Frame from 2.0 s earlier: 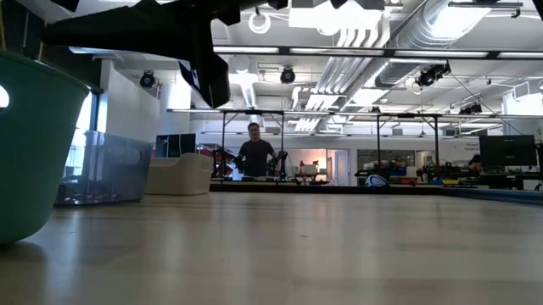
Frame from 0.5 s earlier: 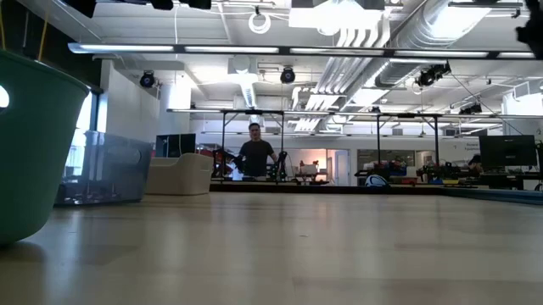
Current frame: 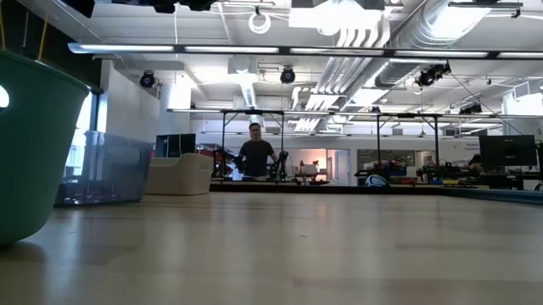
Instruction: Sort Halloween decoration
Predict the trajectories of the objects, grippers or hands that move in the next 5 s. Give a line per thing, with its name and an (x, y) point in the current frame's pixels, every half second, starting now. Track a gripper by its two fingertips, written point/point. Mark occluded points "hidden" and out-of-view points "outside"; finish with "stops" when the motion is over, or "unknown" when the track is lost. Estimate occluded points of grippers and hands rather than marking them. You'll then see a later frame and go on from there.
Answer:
purple toy spider: hidden hidden hidden hidden hidden hidden hidden (374, 116) (290, 94) (219, 95) (152, 102)
robot's left gripper: outside outside outside outside outside outside outside outside (215, 12)/(199, 8) (183, 25)/(184, 26) (145, 10)/(152, 8)
robot's right gripper: outside outside outside outside outside outside outside (484, 122)/(486, 123) (291, 94)/(292, 95) (221, 96)/(222, 98) (154, 98)/(156, 100)

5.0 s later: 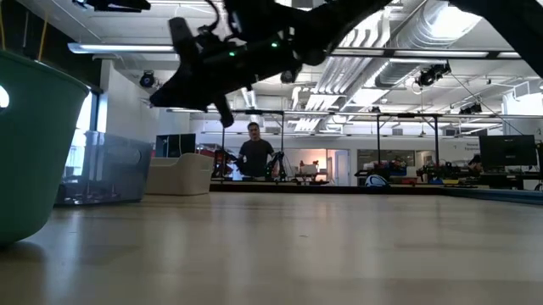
purple toy spider: (148, 103) (94, 122) (88, 198) stops
robot's left gripper: (144, 10)/(152, 8) (143, 13)/(150, 12) (142, 24)/(149, 23) (142, 36)/(148, 32) (146, 28)/(152, 21) (148, 22)/(154, 14) (149, 17)/(154, 9) stops
robot's right gripper: (151, 100)/(152, 102) (97, 100)/(101, 105) (108, 120)/(118, 129) (195, 133)/(204, 135) (257, 148)/(266, 146) (365, 148)/(376, 155) outside outside outside outside outside

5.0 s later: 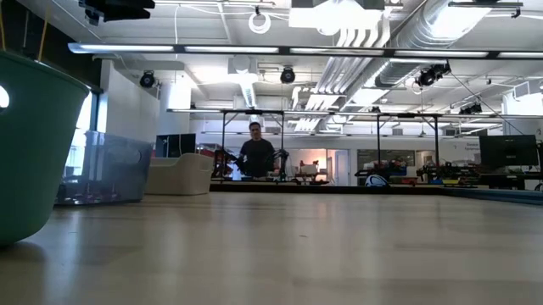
small dark Halloween trinket: hidden hidden (348, 82) (232, 73) (179, 83) (126, 92) (125, 91) (102, 198) stops
robot's right gripper: outside outside (335, 78)/(335, 78) (224, 84)/(224, 84) (143, 93)/(143, 93) (125, 99)/(125, 99) (123, 99)/(123, 99) (117, 93)/(128, 104) (156, 110)/(168, 120) (199, 136)/(212, 144) (303, 166)/(319, 176)

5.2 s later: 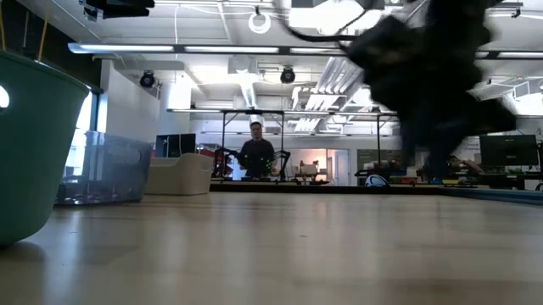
purple toy spider: hidden hidden hidden hidden hidden hidden hidden hidden (310, 126) (199, 112) (151, 147)
robot's right gripper: (406, 170)/(426, 179) outside outside outside outside outside outside outside (278, 118)/(278, 118) (185, 96)/(185, 96) (112, 84)/(112, 84)

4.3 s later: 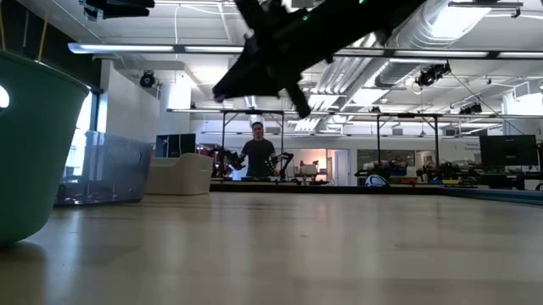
purple toy spider: (219, 97) (170, 133) (122, 169) (83, 197) stops
robot's right gripper: (217, 95)/(217, 95) (140, 83)/(140, 83) (102, 94)/(102, 94) (97, 90)/(109, 100) (147, 117)/(157, 127) (217, 114)/(225, 124) (406, 179)/(421, 189) outside outside outside outside

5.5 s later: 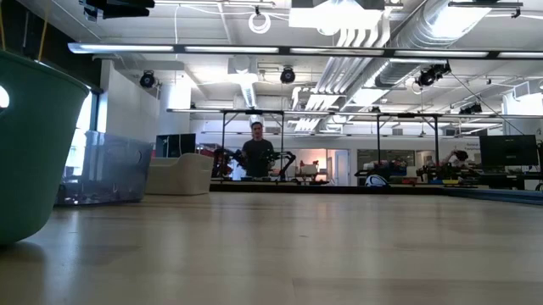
orange toy spider: hidden hidden hidden hidden (531, 155) (459, 165) (340, 182) (221, 199) stops
robot's right gripper: outside outside outside outside outside (383, 130)/(383, 130) (261, 106)/(261, 106) (247, 133)/(247, 133) (234, 141)/(240, 145) (216, 170)/(230, 176) (205, 202)/(219, 205)

